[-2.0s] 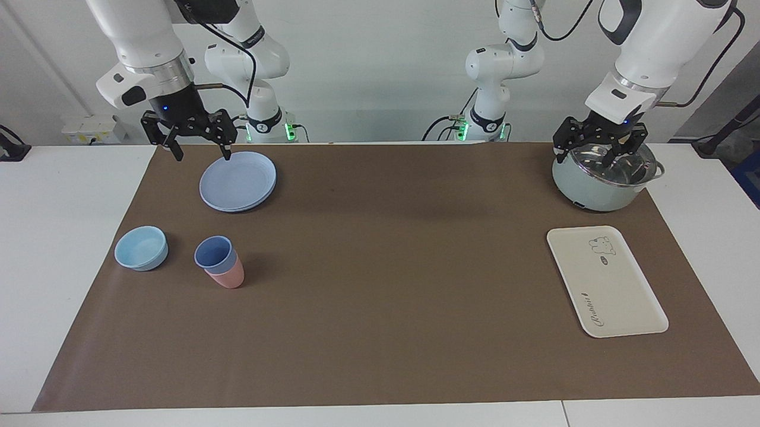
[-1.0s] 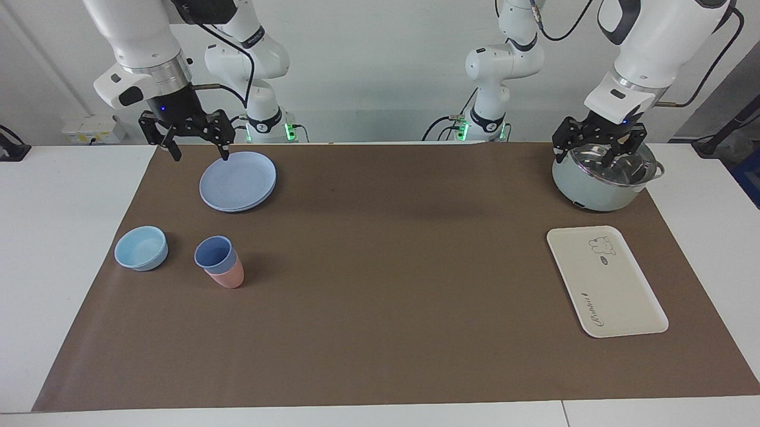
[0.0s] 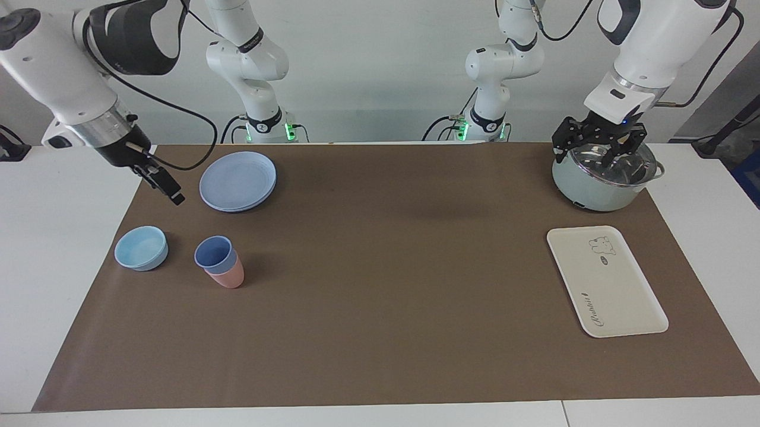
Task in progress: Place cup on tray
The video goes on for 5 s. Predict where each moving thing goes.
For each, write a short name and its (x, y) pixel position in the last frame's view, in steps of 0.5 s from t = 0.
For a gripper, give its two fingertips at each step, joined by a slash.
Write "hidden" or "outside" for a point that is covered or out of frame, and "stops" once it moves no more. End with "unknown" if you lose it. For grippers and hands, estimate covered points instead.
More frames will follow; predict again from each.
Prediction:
blue cup: (218, 259) (218, 259) (218, 259) (218, 259) (218, 259) (220, 259) (223, 262) (227, 257) (275, 234) (336, 207) (365, 189)
pink cup: (223, 268) (223, 268) (223, 268) (223, 268) (223, 268) (224, 268) (229, 271) (233, 267) (279, 245) (337, 221) (365, 204)
robot's left gripper: (561, 159)/(604, 163) (561, 159)/(604, 163) (560, 160)/(603, 163) (560, 160)/(603, 163) (557, 160)/(600, 163) (556, 160)/(599, 163) (555, 159)/(597, 163) (554, 159)/(597, 163) (544, 165)/(584, 165) (455, 167)/(489, 165) (401, 152)/(435, 150)
robot's right gripper: (158, 189)/(179, 205) (160, 239)/(167, 262) (173, 266)/(172, 292) (197, 272)/(195, 299) (217, 266)/(214, 293) (229, 261)/(225, 287) (237, 266)/(232, 291) (240, 264)/(235, 288) (284, 242)/(283, 267) (343, 219)/(346, 244) (366, 197)/(370, 221)

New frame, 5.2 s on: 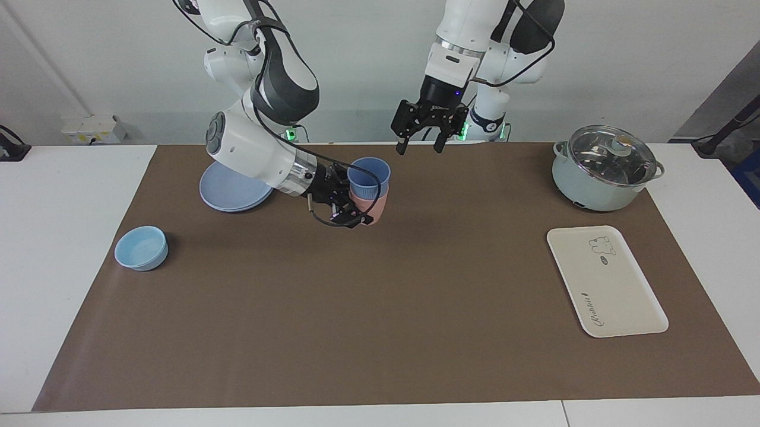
blue cup: (369, 185) (392, 185) (395, 186) (397, 179) (403, 166) (427, 143) (536, 154) (596, 206) (594, 235) (593, 243) (596, 244)
pink cup: (368, 200) (390, 200) (394, 202) (395, 202) (395, 202) (380, 207) (316, 238) (256, 261) (222, 267) (214, 268) (214, 268)
robot's left gripper: (393, 148)/(425, 146) (395, 166)/(421, 163) (406, 177)/(422, 174) (412, 175)/(415, 175) (422, 152)/(424, 152) (443, 120)/(445, 120) (571, 134)/(572, 133) (617, 195)/(618, 195) (613, 230)/(615, 230) (612, 236)/(614, 236) (615, 238)/(617, 238)
robot's right gripper: (374, 195)/(377, 220) (391, 197)/(393, 221) (392, 197)/(393, 221) (391, 199)/(392, 223) (394, 197)/(396, 221) (383, 204)/(383, 228) (324, 234)/(317, 260) (267, 257)/(256, 283) (233, 263)/(220, 288) (227, 264)/(214, 288) (226, 263)/(214, 288)

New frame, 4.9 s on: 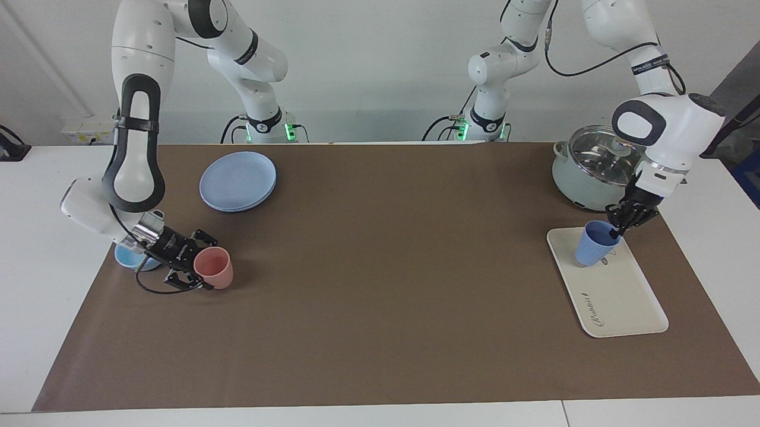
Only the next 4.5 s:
robot's left gripper: (616, 237)/(618, 237) (610, 239)/(633, 239) (600, 203)/(639, 206) (549, 178)/(588, 181) (558, 161)/(601, 164) (555, 156)/(597, 159) (555, 153)/(597, 157) (561, 151)/(603, 154) stops
robot's right gripper: (226, 263)/(213, 288) (222, 258)/(207, 287) (208, 250)/(197, 279) (205, 241)/(203, 268) (211, 240)/(220, 265) (232, 233)/(259, 249) (219, 213)/(256, 219) (179, 171)/(223, 176) (177, 164)/(221, 167) (176, 163)/(222, 162)

